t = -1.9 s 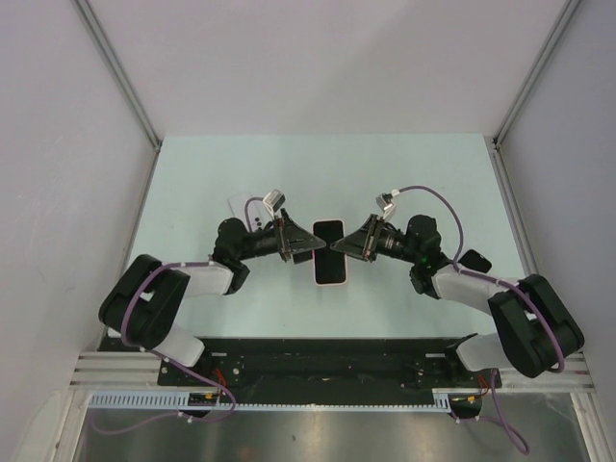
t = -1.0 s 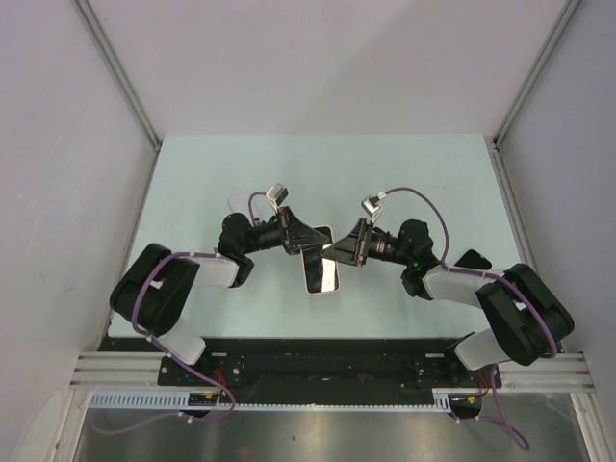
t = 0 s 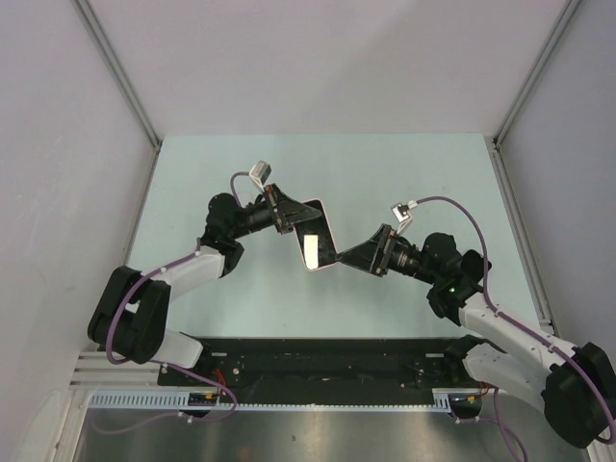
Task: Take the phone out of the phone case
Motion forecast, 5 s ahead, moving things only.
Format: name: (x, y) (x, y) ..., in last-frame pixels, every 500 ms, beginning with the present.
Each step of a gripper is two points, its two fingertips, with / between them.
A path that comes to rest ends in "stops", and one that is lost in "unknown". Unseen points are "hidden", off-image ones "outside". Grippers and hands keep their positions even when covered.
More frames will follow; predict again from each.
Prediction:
teal phone: (315, 235) (315, 234) (313, 230) (305, 223) (293, 217) (294, 216) (297, 214) (296, 214) (297, 216) (299, 215) (300, 212)
pink phone case: (315, 235) (315, 234) (313, 230) (305, 223) (293, 217) (294, 216) (297, 214) (296, 214) (297, 216) (299, 215) (300, 212)
robot's left gripper: (321, 213)/(321, 211) (319, 212)/(319, 211) (318, 206)/(318, 204) (310, 197)/(310, 195) (302, 181)/(301, 180) (301, 181)/(300, 180) (308, 186)/(307, 185) (307, 186)/(307, 185) (306, 185)/(306, 184) (312, 197)/(312, 191) (317, 198)/(316, 196)
robot's right gripper: (337, 255)/(343, 258) (334, 252)/(334, 252) (335, 246)/(335, 246) (327, 241)/(327, 241) (312, 254)/(312, 254) (325, 248)/(322, 255) (325, 247)/(327, 245) (311, 240)/(312, 238) (307, 231)/(307, 231) (309, 229)/(310, 229) (311, 226)/(311, 226)

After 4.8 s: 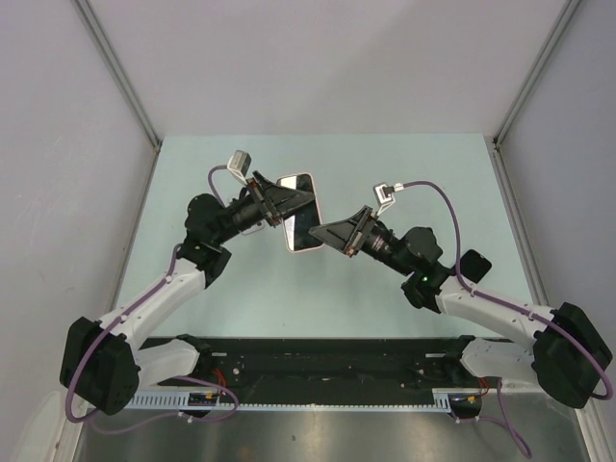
teal phone: (300, 213) (300, 210) (303, 214) (303, 214) (307, 216) (310, 219) (314, 218) (317, 218) (303, 207) (308, 207) (309, 208)
pink phone case: (300, 213) (300, 210) (303, 214) (303, 214) (307, 216) (311, 219) (314, 218) (318, 218) (303, 207) (308, 207) (309, 208)
robot's left gripper: (315, 200)/(314, 195) (317, 198)/(317, 196) (318, 201)/(318, 199) (317, 200)/(317, 199) (321, 203)/(321, 202) (326, 207)/(325, 205) (330, 201)/(328, 199) (332, 200)/(330, 198) (317, 191)/(315, 189) (322, 191)/(322, 190) (324, 194)/(323, 193)
robot's right gripper: (311, 227)/(311, 228) (312, 226)/(312, 226) (320, 229)/(321, 230) (317, 239)/(317, 239) (319, 242)/(319, 242) (322, 244)/(322, 244) (327, 244)/(327, 244) (325, 250)/(324, 249) (337, 239)/(338, 233) (343, 231)/(356, 230) (339, 229)/(356, 226)

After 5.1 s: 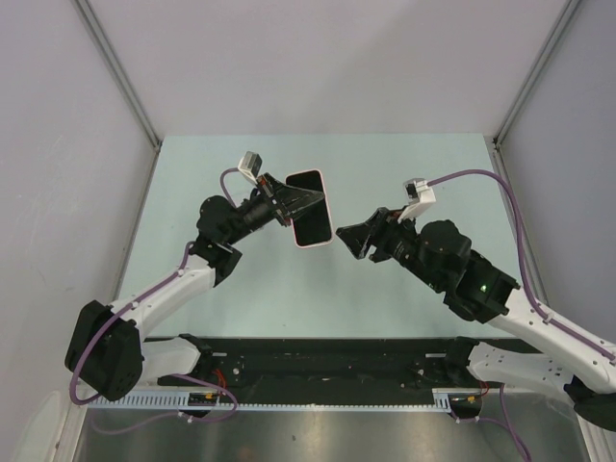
teal phone: (309, 208) (309, 208) (309, 208) (307, 207) (306, 209) (303, 207) (297, 201) (293, 196) (289, 193) stops
pink phone case: (309, 208) (309, 208) (309, 208) (307, 207) (306, 209) (303, 207) (297, 201) (293, 196) (289, 193) stops
robot's left gripper: (324, 194)/(323, 193) (324, 194)/(324, 193) (324, 194)/(324, 193) (322, 194)/(322, 192) (321, 196)/(321, 194) (317, 194)/(317, 193) (310, 187)/(310, 186) (304, 182)/(304, 180) (304, 178)/(303, 177) (301, 174)/(299, 173) (299, 172)/(298, 171)
robot's right gripper: (339, 230)/(356, 227) (337, 232)/(355, 228) (337, 232)/(354, 229) (335, 231)/(352, 228) (331, 234)/(350, 232) (328, 232)/(348, 230) (323, 224)/(342, 223) (316, 220)/(335, 220) (309, 216)/(323, 217) (290, 215)/(293, 214) (289, 210)/(289, 210)

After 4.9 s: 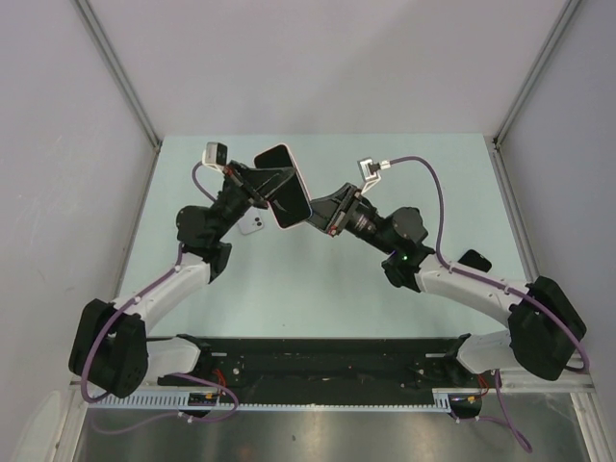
teal phone: (283, 186) (303, 213) (334, 225) (367, 251) (365, 259) (365, 264) (365, 264) (363, 262) (356, 253) (340, 234) (322, 211)
pink phone case: (283, 186) (304, 213) (337, 225) (370, 250) (369, 258) (369, 263) (369, 263) (369, 262) (374, 258) (391, 248) (411, 239)
robot's left gripper: (298, 171)/(297, 170) (321, 199)/(316, 186) (325, 222)/(329, 206) (320, 224)/(325, 207) (321, 237)/(334, 221) (346, 254)/(369, 245) (342, 264)/(365, 258) (352, 265)/(365, 264) (356, 265)/(357, 265) (332, 220)/(333, 219) (325, 213)/(326, 212)
robot's right gripper: (287, 209)/(288, 209) (306, 230)/(307, 230) (341, 239)/(344, 239) (374, 267)/(377, 267) (373, 276)/(376, 276) (371, 276)/(373, 276) (370, 276)/(372, 276) (369, 277)/(371, 277) (372, 275)/(375, 275) (418, 241)/(421, 242) (416, 239)/(440, 255)

